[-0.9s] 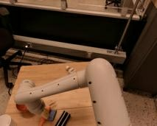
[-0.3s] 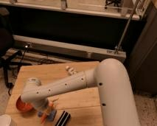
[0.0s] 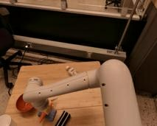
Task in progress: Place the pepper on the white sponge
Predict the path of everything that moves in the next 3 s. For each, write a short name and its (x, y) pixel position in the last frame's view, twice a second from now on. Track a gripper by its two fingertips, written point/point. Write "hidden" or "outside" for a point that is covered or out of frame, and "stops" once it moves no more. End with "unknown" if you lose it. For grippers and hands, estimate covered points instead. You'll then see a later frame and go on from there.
orange pepper: (46, 112) (45, 114) (44, 114) (43, 114) (42, 114) (41, 114) (41, 113)
blue sponge: (47, 114) (47, 114) (47, 114) (46, 114) (45, 114) (43, 114) (42, 114)
robot's right gripper: (44, 112)/(43, 111) (43, 113)/(42, 112) (43, 115)/(41, 114) (49, 117)/(37, 114) (51, 117)/(34, 112) (51, 115)/(34, 110) (51, 114)/(34, 109)

